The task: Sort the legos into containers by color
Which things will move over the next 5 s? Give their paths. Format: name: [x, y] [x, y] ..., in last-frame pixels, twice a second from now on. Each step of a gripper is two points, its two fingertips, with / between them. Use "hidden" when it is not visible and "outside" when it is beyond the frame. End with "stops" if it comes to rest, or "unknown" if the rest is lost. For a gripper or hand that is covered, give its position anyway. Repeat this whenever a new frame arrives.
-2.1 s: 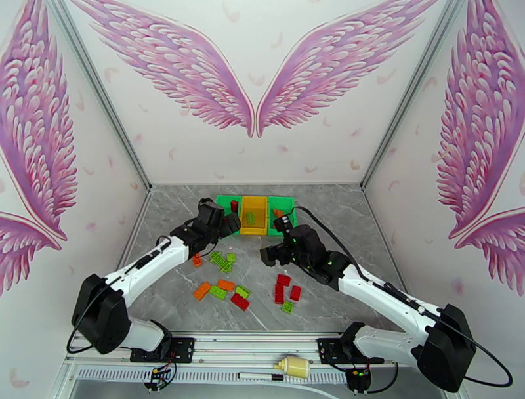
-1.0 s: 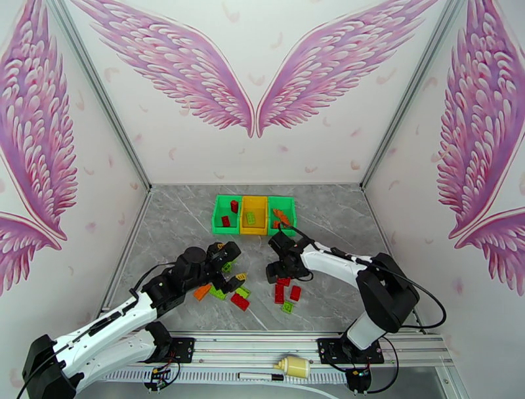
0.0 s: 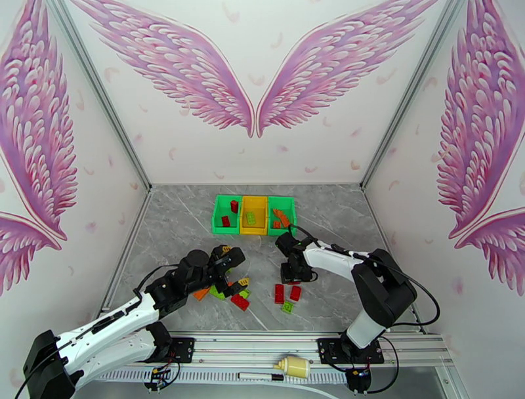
small red lego brick: [293, 280] hidden hidden hidden hidden [221, 222] [221, 222] [221, 222] hidden hidden [221, 222]
left gripper: [229, 248]/[248, 281] [219, 244]/[244, 272] [208, 241]/[240, 263] [203, 241]/[235, 259] [198, 241]/[231, 255] [193, 244]/[226, 260] [187, 251]/[219, 277] [190, 254]/[220, 280] [192, 254]/[222, 280] [196, 251]/[227, 277] [201, 247]/[232, 270]
right gripper: [285, 280]/[299, 278] [268, 252]/[281, 250] [250, 224]/[262, 222] [240, 222]/[253, 219] [231, 219]/[244, 215] [225, 225]/[238, 220] [224, 243]/[240, 236] [223, 256]/[238, 251] [226, 258]/[238, 254] [229, 255]/[238, 251] [233, 242]/[242, 239]

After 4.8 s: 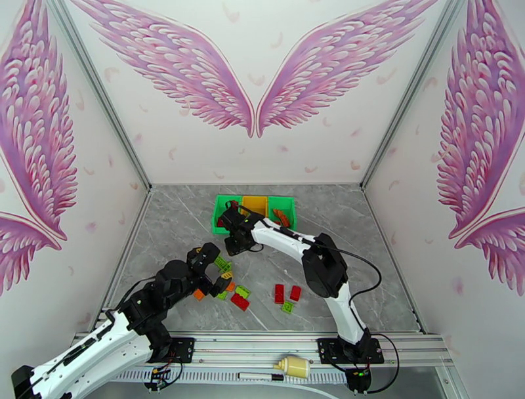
large lime green lego piece: [221, 262] [221, 262] [221, 262] [221, 262] [221, 262] [221, 262] [221, 263] [221, 262] [231, 241] hidden hidden
left gripper: [200, 249]/[231, 273] [203, 245]/[235, 265] [201, 245]/[235, 263] [197, 245]/[231, 258] [208, 246]/[231, 251] [210, 259]/[230, 255] [214, 267]/[227, 259] [215, 265]/[225, 258] [226, 243]/[236, 237] [238, 229]/[248, 224] [250, 218]/[260, 214]
right gripper: [230, 251]/[239, 248] [237, 227]/[246, 225] [247, 213]/[256, 210] [245, 210]/[261, 209] [251, 210]/[267, 209] [261, 226]/[278, 225] [267, 236]/[284, 235] [266, 238]/[284, 237] [264, 244]/[283, 242] [263, 242]/[282, 240] [262, 238]/[281, 236]

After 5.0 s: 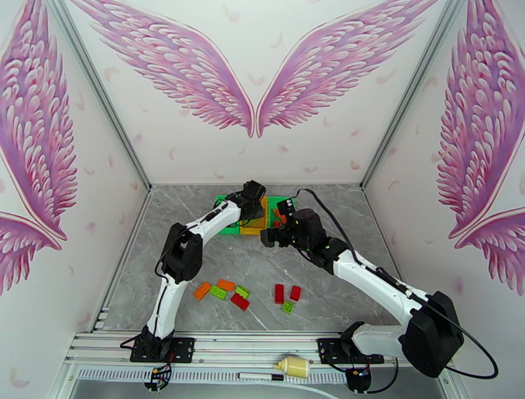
left gripper: [250, 218]/[260, 214] [247, 215]/[260, 213] [244, 218]/[261, 218] [223, 242]/[241, 243] [199, 254]/[217, 251] [190, 259]/[207, 255] [191, 262]/[204, 259] [198, 257]/[208, 255] [216, 245]/[225, 243] [248, 227]/[257, 226] [268, 216]/[278, 216]
right gripper: [262, 238]/[281, 236] [268, 241]/[286, 239] [273, 246]/[292, 244] [274, 255]/[292, 249] [262, 262]/[280, 249] [254, 262]/[272, 246] [252, 259]/[272, 243] [254, 256]/[274, 243] [263, 252]/[282, 243] [277, 247]/[297, 245] [286, 244]/[306, 246]

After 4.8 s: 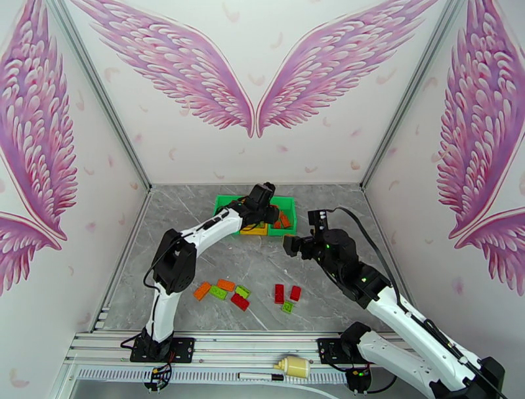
small red lego brick: [295, 293] [295, 293] [295, 293] [295, 293] [296, 293] [297, 293] [298, 294] [296, 289] [287, 273] hidden hidden
left gripper: [267, 216]/[276, 216] [268, 215]/[280, 216] [267, 213]/[281, 216] [258, 216]/[274, 233] [250, 235]/[266, 268] [248, 243]/[260, 279] [246, 252]/[255, 291] [242, 257]/[250, 298] [225, 251]/[239, 288] [206, 246]/[229, 277] [195, 244]/[225, 267]
right gripper: [285, 245]/[305, 246] [288, 244]/[307, 246] [290, 244]/[309, 246] [290, 253]/[309, 255] [292, 269]/[310, 272] [293, 277]/[308, 280] [293, 286]/[306, 289] [291, 287]/[302, 290] [268, 259]/[279, 261] [239, 230]/[249, 231] [224, 213]/[235, 214]

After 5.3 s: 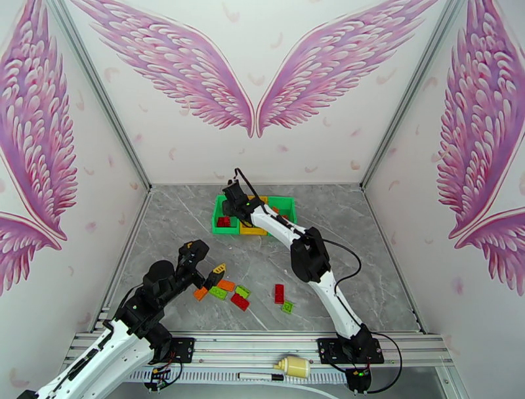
long red lego brick: [279, 294] [279, 294] [279, 294] [279, 294] [279, 294] [281, 294] [264, 271] hidden hidden hidden [233, 221]
left gripper: [194, 243]/[225, 266] [200, 245]/[229, 273] [221, 248]/[236, 283] [226, 257]/[237, 296] [227, 259]/[237, 299] [227, 259]/[237, 298] [220, 256]/[235, 291] [197, 248]/[227, 272] [197, 248]/[227, 272] [200, 249]/[229, 274] [204, 251]/[232, 278]
right gripper: [223, 210]/[235, 212] [231, 217]/[245, 218] [255, 249]/[270, 250] [265, 278]/[282, 278] [267, 291]/[287, 291] [275, 293]/[286, 293] [258, 271]/[270, 271] [231, 241]/[241, 242] [226, 225]/[237, 226] [227, 218]/[239, 220] [231, 218]/[244, 221]

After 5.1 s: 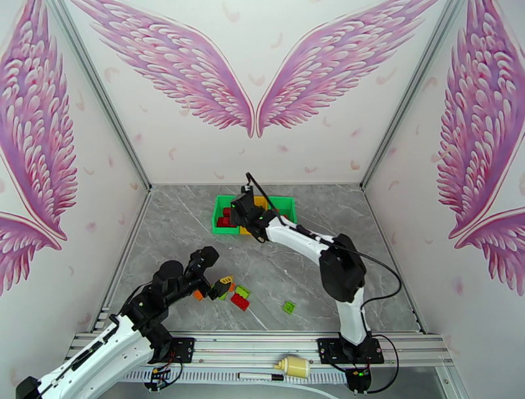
left gripper: [205, 251]/[232, 278] [225, 254]/[240, 289] [238, 257]/[244, 298] [244, 259]/[248, 301] [245, 260]/[248, 301] [245, 258]/[250, 299] [236, 253]/[249, 288] [222, 247]/[248, 276] [220, 246]/[247, 274] [216, 246]/[244, 271] [202, 244]/[234, 257]
right gripper: [232, 218]/[245, 222] [263, 254]/[278, 259] [278, 286]/[296, 294] [280, 299]/[298, 306] [283, 304]/[296, 309] [279, 291]/[291, 296] [270, 266]/[281, 270] [257, 236]/[267, 239] [249, 217]/[259, 220] [248, 214]/[261, 218] [249, 213]/[263, 216]

